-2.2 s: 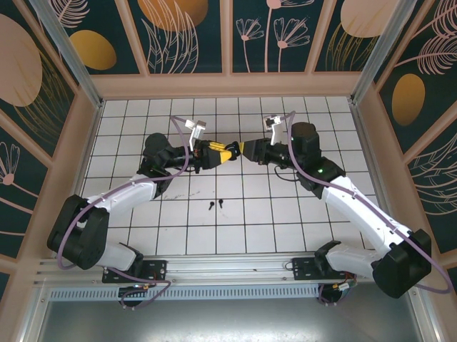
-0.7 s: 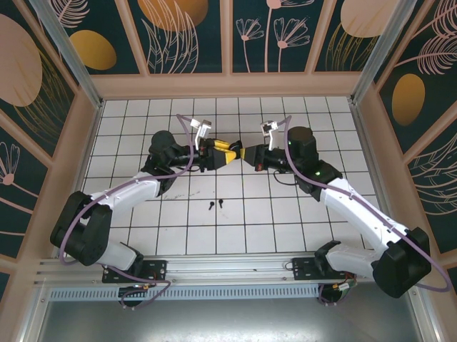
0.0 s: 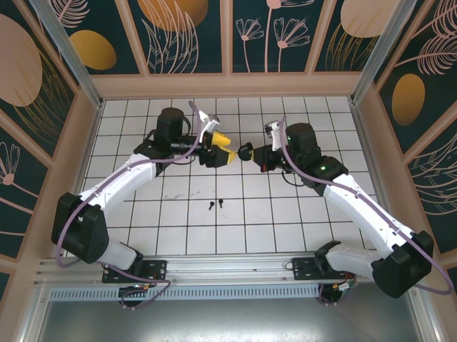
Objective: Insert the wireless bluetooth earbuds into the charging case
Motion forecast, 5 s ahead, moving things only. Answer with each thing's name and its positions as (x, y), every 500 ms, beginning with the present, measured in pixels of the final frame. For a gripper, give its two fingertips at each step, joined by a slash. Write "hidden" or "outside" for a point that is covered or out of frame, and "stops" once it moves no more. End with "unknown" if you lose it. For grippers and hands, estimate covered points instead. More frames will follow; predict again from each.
black charging case: (246, 152) (242, 156) (235, 157) (231, 158) (231, 157) (222, 142) (207, 131) (192, 122) (179, 115) stops
robot's left gripper: (230, 142)/(235, 155) (231, 157)/(233, 166) (232, 159)/(233, 168) (232, 160)/(233, 166) (231, 161)/(232, 165) (220, 144)/(220, 145) (192, 120)/(194, 121) (181, 118)/(183, 118) (175, 117)/(177, 117) stops
robot's right gripper: (253, 152)/(253, 152) (249, 155)/(250, 155) (241, 161)/(241, 161) (237, 160)/(237, 160) (237, 160)/(239, 158) (238, 159)/(249, 155) (219, 197)/(231, 196) (208, 202)/(218, 203) (207, 204)/(215, 205) (209, 205)/(217, 206) (210, 201)/(214, 202)

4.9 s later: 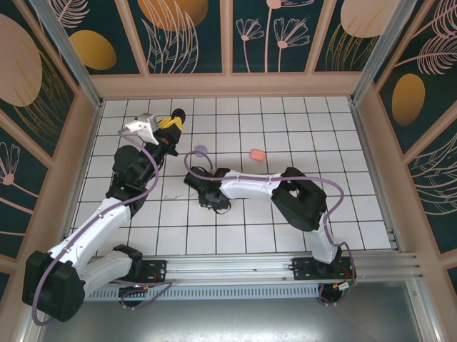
black charging case: (178, 117) (178, 117) (178, 116) (181, 117) (192, 129) (204, 145) (207, 144) (195, 136) (180, 118) (185, 117) (196, 121)
robot's left gripper: (174, 118)/(176, 119) (174, 118)/(176, 118) (174, 118)/(176, 118) (177, 119)/(179, 119) (188, 128)/(190, 129) (201, 146)/(202, 148) (206, 147)/(207, 149) (192, 138)/(194, 139) (174, 119)/(176, 119) (173, 114)/(175, 114) (176, 112)/(177, 112)
robot's right gripper: (210, 202)/(216, 203) (207, 200)/(211, 200) (207, 197)/(211, 197) (219, 178)/(223, 178) (236, 151)/(241, 152) (237, 131)/(242, 132) (235, 126)/(240, 127) (236, 179)/(241, 179) (213, 197)/(217, 196) (207, 201)/(214, 199) (201, 192)/(212, 189)

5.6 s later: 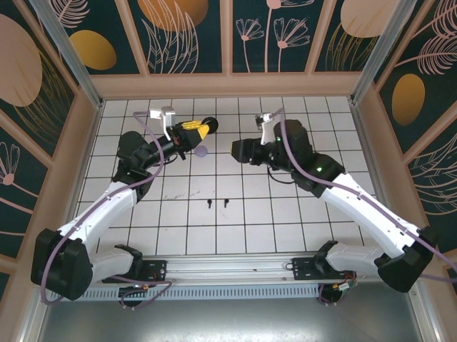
black charging case: (209, 125) (214, 132) (217, 135) (216, 134) (219, 131) (219, 134) stops
robot's left gripper: (205, 125)/(205, 126) (212, 134)/(213, 136) (213, 134)/(213, 136) (212, 133)/(212, 134) (215, 129)/(215, 137) (219, 134)/(219, 142) (221, 139)/(220, 143) (221, 138)/(221, 142) (221, 137)/(222, 141) (222, 139)/(222, 143) (221, 141)/(221, 145)
robot's right gripper: (232, 146)/(244, 144) (223, 144)/(232, 140) (218, 137)/(226, 133) (218, 134)/(221, 132) (222, 131)/(224, 129) (222, 137)/(224, 135) (221, 138)/(222, 137) (220, 137)/(226, 133) (231, 132)/(243, 128) (218, 138)/(232, 132) (219, 129)/(234, 124)

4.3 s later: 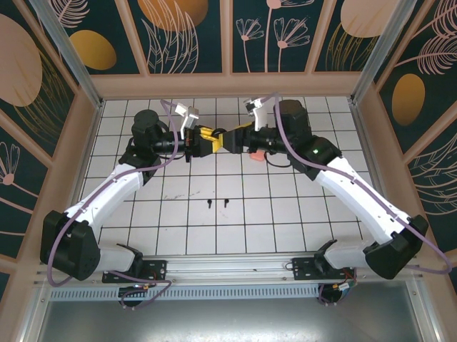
black charging case: (219, 137) (219, 138) (218, 140) (217, 145) (216, 145) (216, 144) (216, 145) (211, 140) (192, 126) (172, 111) (164, 108)
robot's left gripper: (221, 138)/(222, 142) (221, 140)/(222, 143) (220, 144)/(220, 148) (218, 147)/(219, 151) (218, 145)/(219, 148) (218, 146)/(219, 150) (218, 148)/(218, 152) (213, 142)/(214, 146) (190, 120)/(194, 123) (172, 111)/(176, 112) (166, 109)/(170, 110)
robot's right gripper: (221, 137)/(234, 131) (218, 134)/(232, 128) (223, 120)/(238, 116) (233, 129)/(247, 127) (218, 145)/(231, 140) (220, 137)/(233, 134) (221, 128)/(234, 126) (241, 130)/(255, 131) (223, 180)/(237, 181) (206, 189)/(217, 190) (203, 199)/(213, 199)

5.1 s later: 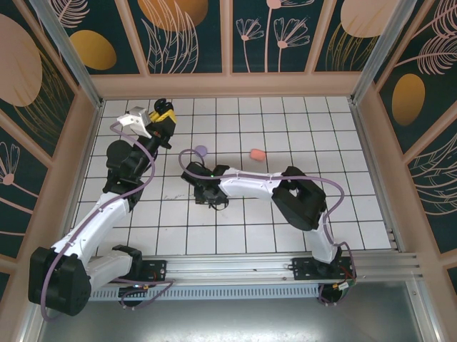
black charging case: (163, 108) (162, 108) (162, 109) (163, 109) (168, 108) (178, 120) (193, 133) (204, 140) stops
robot's left gripper: (166, 110)/(170, 111) (165, 110)/(169, 111) (166, 111)/(170, 112) (167, 111)/(171, 112) (170, 111)/(174, 113) (177, 121)/(181, 124) (201, 138)/(204, 143) (207, 143)/(210, 147) stops
robot's right gripper: (203, 198)/(212, 198) (204, 200)/(213, 200) (204, 203)/(212, 202) (208, 202)/(211, 202) (209, 187)/(212, 187) (229, 144)/(232, 144) (223, 126)/(226, 126) (210, 129)/(214, 128) (206, 135)/(209, 134) stops

